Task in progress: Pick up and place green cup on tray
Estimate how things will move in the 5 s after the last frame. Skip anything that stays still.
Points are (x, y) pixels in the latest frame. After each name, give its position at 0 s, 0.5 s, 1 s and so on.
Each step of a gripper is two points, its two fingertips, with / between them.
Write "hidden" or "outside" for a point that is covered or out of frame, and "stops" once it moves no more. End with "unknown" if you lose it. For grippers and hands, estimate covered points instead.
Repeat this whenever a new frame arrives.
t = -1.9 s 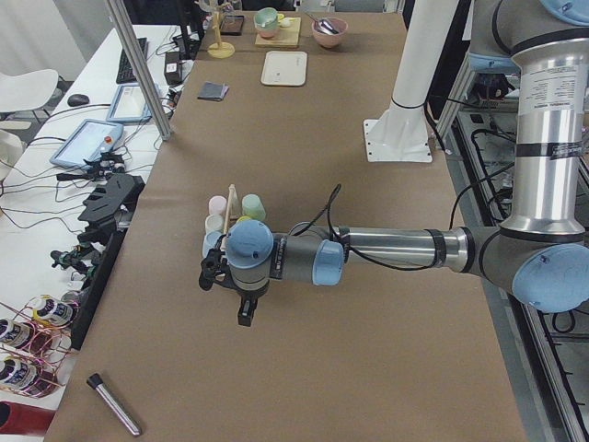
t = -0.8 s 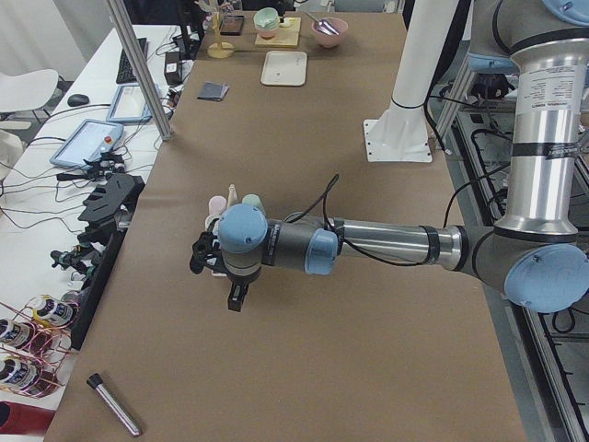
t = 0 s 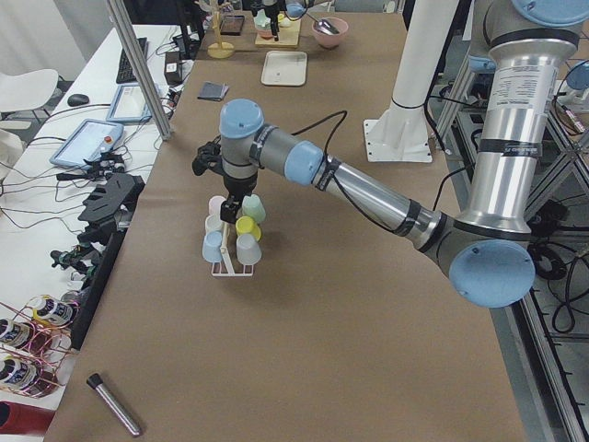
left gripper: (226, 222)/(233, 212) (260, 193)/(254, 182) (293, 165)/(276, 151) (302, 162)/(282, 146) (289, 182)/(274, 162) (276, 202)/(266, 178) (274, 208)/(265, 185) (271, 214)/(263, 192) (269, 219)/(262, 198) (264, 219)/(260, 198) (260, 218)/(258, 197)
right gripper: (277, 41)/(274, 36) (279, 46)/(276, 42) (281, 52)/(278, 47) (283, 55)/(280, 50) (285, 55)/(283, 50) (287, 54)/(286, 51) (288, 54)/(287, 50) (288, 53)/(287, 50) (289, 52)/(288, 50) (287, 49)/(287, 47) (286, 46)/(285, 44)

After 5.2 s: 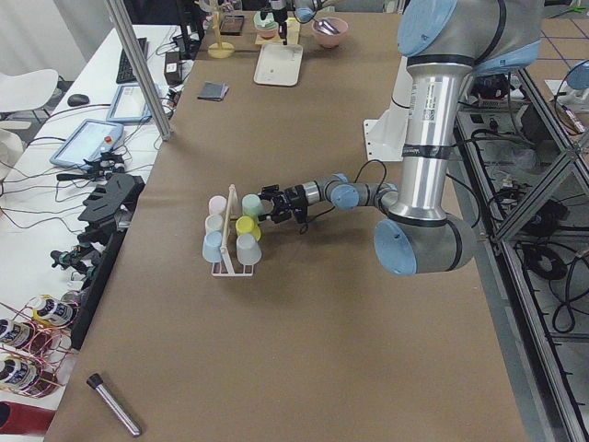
pale green cup: (253, 208) (252, 207) (252, 206) (251, 204) (248, 196) (247, 186) (249, 168) (248, 152) (245, 140) (256, 134) (270, 130)
cream rectangular tray: (279, 64) (277, 62) (275, 60) (272, 62) (268, 77) (268, 94) (277, 117) (287, 136) (298, 150) (301, 154) (301, 154)
left gripper: (259, 218)/(257, 197) (256, 217)/(255, 196) (253, 216)/(253, 196) (251, 214)/(252, 194) (248, 206)/(250, 187) (246, 195)/(249, 176) (246, 178)/(250, 159) (246, 163)/(248, 143) (248, 150)/(242, 130) (257, 143)/(253, 125) (268, 139)/(270, 123)
right gripper: (285, 45)/(284, 42) (283, 43)/(282, 40) (281, 41)/(280, 38) (278, 43)/(277, 40) (273, 56)/(272, 54) (273, 72)/(272, 70) (282, 93)/(281, 91) (291, 112)/(290, 109) (300, 126)/(299, 122) (295, 113)/(293, 109) (287, 92)/(282, 88)

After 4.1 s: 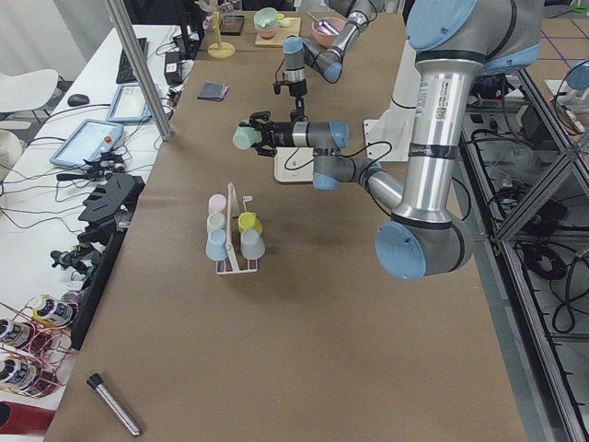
pale green cup: (245, 137) (259, 133) (273, 129) (288, 124) (287, 130) (289, 133) (292, 134) (295, 135) (296, 135) stops
left gripper: (248, 146)/(240, 127) (259, 142)/(257, 125) (270, 138)/(274, 122) (281, 135)/(291, 120) (280, 139)/(290, 125) (282, 141)/(292, 128) (287, 142)/(296, 129) (288, 143)/(298, 129) stops
right gripper: (302, 129)/(301, 125) (293, 108)/(290, 104) (285, 87)/(280, 83) (276, 67)/(269, 62) (283, 53)/(277, 48) (289, 42)/(283, 37) (292, 32)/(288, 27) (294, 18)/(292, 13) outside outside outside

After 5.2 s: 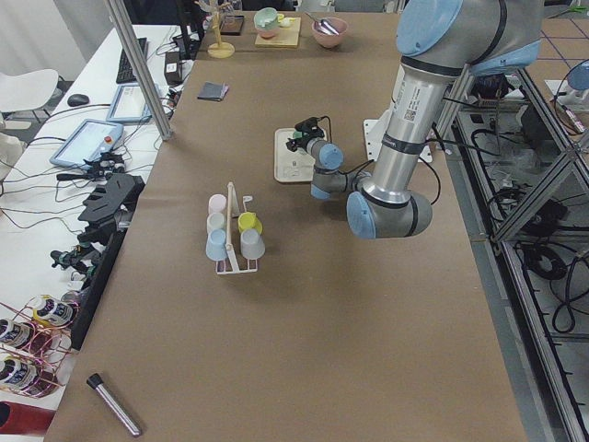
left gripper: (288, 146)/(303, 129) (274, 134)/(288, 113) (261, 122)/(274, 98) (247, 110)/(259, 82) (208, 152)/(214, 133) (169, 194)/(168, 184) (181, 261)/(177, 252) (217, 311)/(213, 300) (244, 343)/(239, 331) (251, 337)/(246, 325) (258, 331)/(252, 319)

